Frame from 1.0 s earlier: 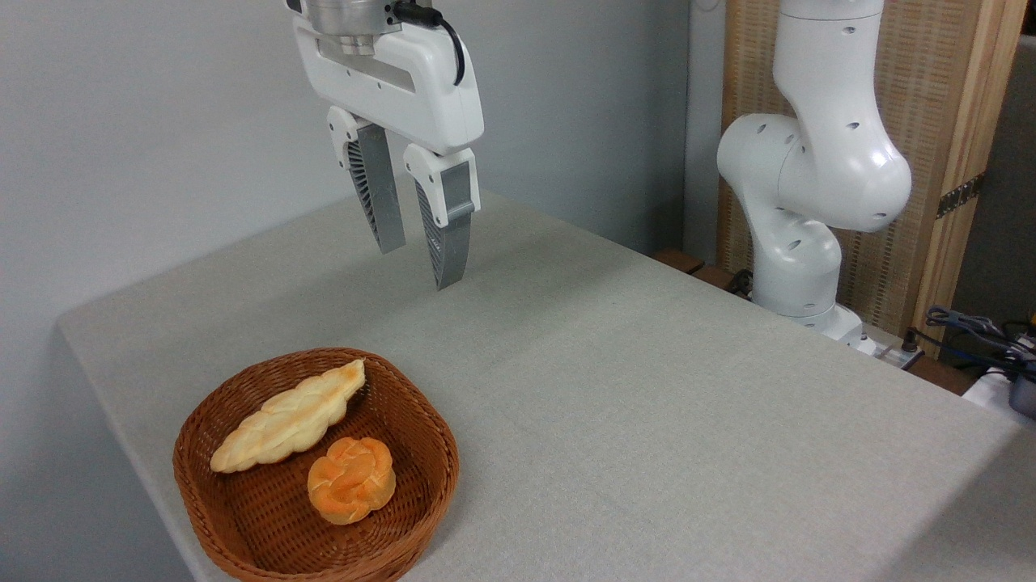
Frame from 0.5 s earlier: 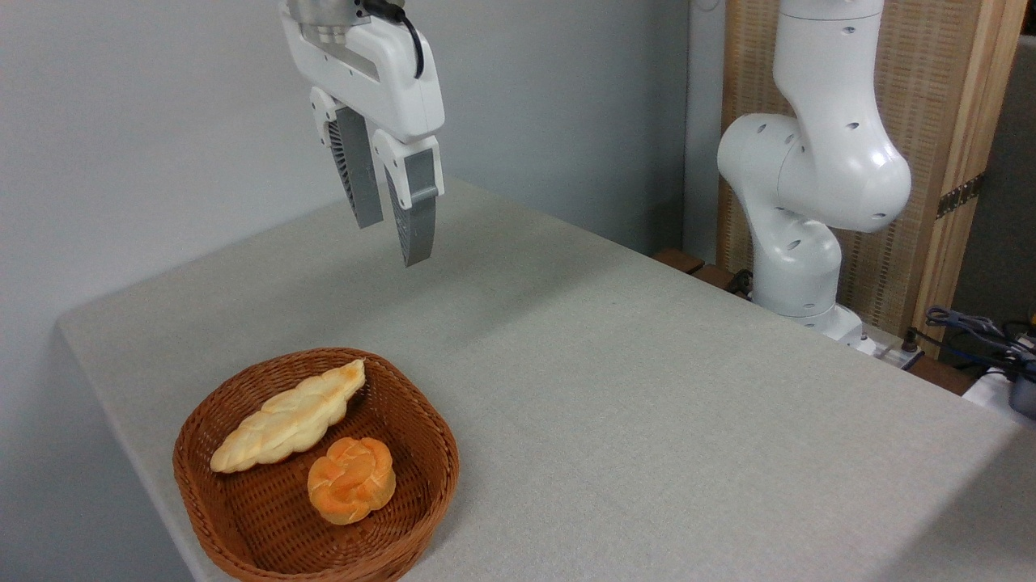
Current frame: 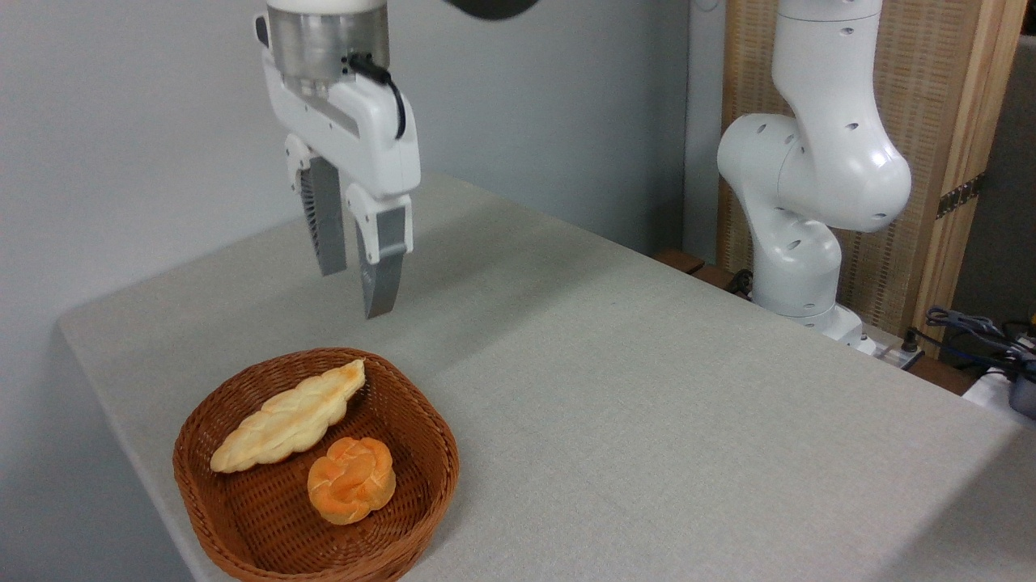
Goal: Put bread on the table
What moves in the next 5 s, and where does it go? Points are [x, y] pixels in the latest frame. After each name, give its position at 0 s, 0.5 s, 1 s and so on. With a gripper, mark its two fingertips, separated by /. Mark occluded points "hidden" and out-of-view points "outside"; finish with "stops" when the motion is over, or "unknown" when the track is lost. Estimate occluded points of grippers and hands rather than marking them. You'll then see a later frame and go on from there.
long pale bread loaf: [290, 419] [290, 419] [287, 423] [301, 393] [319, 354] [351, 321] [438, 306] [501, 328] [520, 357] stops
robot gripper: [333, 272]/[379, 314] [270, 348]/[330, 388] [277, 395]/[326, 437] [295, 375]/[337, 410] [315, 338]/[351, 365] [349, 307]/[379, 326] [437, 298]/[461, 314] [467, 288]/[498, 314] [453, 278]/[490, 311] [380, 229]/[421, 262] [361, 233]/[414, 267]

